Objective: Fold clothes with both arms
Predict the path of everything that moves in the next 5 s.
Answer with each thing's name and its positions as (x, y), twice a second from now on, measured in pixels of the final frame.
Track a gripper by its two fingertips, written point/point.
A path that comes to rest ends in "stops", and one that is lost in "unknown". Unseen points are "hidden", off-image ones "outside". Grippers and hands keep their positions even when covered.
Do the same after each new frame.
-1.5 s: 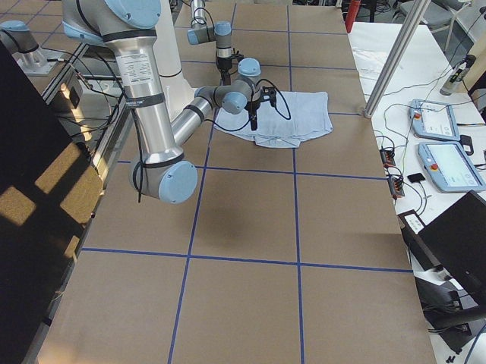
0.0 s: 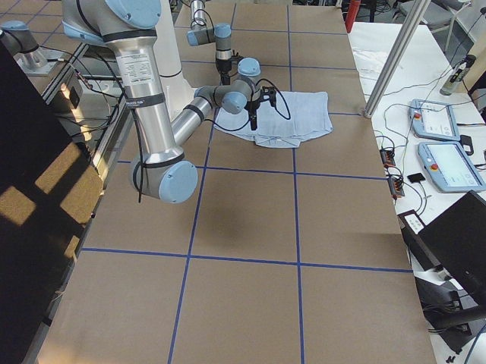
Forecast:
robot's right gripper: (252, 114)/(254, 130) (251, 114)/(254, 129) (251, 114)/(254, 129) (252, 114)/(254, 129) (252, 114)/(254, 129) (249, 113)/(251, 128) (237, 110)/(233, 124) (225, 111)/(216, 123) (225, 111)/(215, 121) (222, 115)/(212, 125) (220, 119)/(210, 128)

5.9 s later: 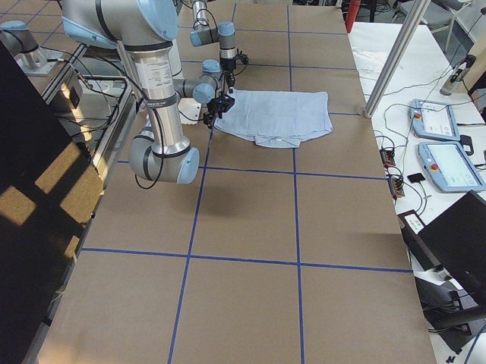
robot's right gripper: (220, 119)/(210, 129) (220, 120)/(210, 129) (219, 120)/(211, 129) (219, 121)/(211, 129) (219, 121)/(212, 128) (219, 121)/(214, 126) (219, 121)/(216, 123) (220, 119)/(217, 122) (229, 111)/(219, 120) (229, 116)/(216, 124) (226, 117)/(214, 125)

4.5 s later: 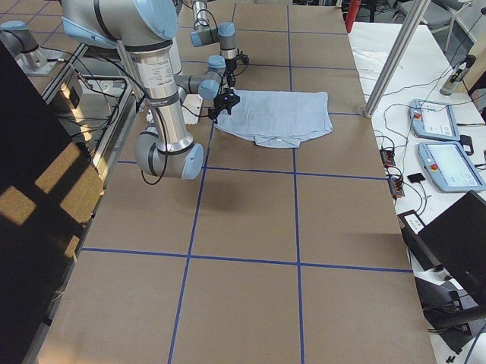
robot's right gripper: (229, 116)/(216, 124) (226, 117)/(214, 125) (225, 118)/(213, 126) (224, 119)/(212, 127) (224, 119)/(213, 127) stops

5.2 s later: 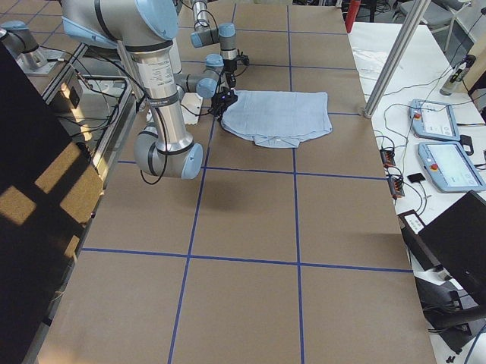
light blue shirt: (276, 117) (276, 117) (268, 114) (259, 112) (251, 110) (248, 108) (246, 107) (250, 107) (254, 106) (257, 106) (261, 107)
robot's left gripper: (232, 94)/(232, 94) (232, 92)/(232, 92) (228, 87)/(228, 87) (215, 81)/(215, 81) (203, 66)/(203, 66) (197, 56)/(197, 56) (216, 55)/(216, 55) (241, 60)/(241, 60) (260, 65)/(260, 65) (275, 74)/(275, 74) (281, 75)/(281, 75)
robot's right gripper: (221, 120)/(220, 120) (221, 118)/(221, 118) (220, 113)/(219, 114) (211, 106)/(210, 107) (202, 94)/(202, 94) (202, 82)/(201, 82) (221, 82)/(221, 83) (248, 85)/(247, 85) (268, 90)/(268, 90) (278, 97)/(278, 97) (286, 101)/(285, 102)

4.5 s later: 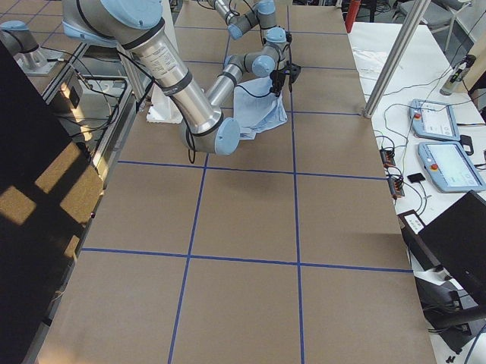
robot's left gripper: (275, 74)/(275, 74) (281, 75)/(281, 75) (280, 72)/(282, 75) (279, 63)/(284, 68) (286, 41)/(289, 46) (296, 8)/(295, 15) outside outside outside outside outside
robot's right gripper: (278, 97)/(278, 97) (286, 101)/(285, 102) (291, 97)/(288, 102) (297, 86)/(291, 99) (306, 102)/(304, 116) (318, 144)/(325, 161) (307, 192)/(317, 214) (293, 218)/(301, 243) (267, 238)/(269, 267) (271, 230)/(268, 258) (270, 230)/(266, 258)

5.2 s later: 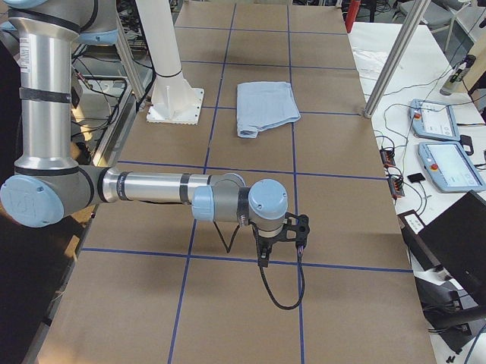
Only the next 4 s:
robot's right gripper: (269, 231)/(265, 259) (266, 240)/(262, 268) stops

